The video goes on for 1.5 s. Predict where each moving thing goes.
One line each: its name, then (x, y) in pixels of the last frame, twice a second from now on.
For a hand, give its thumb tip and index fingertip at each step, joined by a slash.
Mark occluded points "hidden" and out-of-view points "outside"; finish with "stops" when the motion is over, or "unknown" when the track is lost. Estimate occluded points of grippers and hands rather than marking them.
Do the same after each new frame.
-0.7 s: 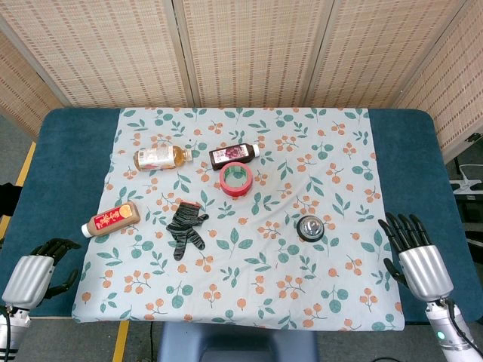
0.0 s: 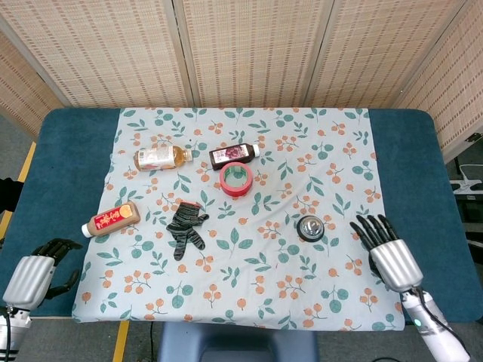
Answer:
right robot hand: (371, 254)/(351, 222) (328, 238)/(307, 213) (329, 239)/(310, 214) (367, 247)/(347, 213)

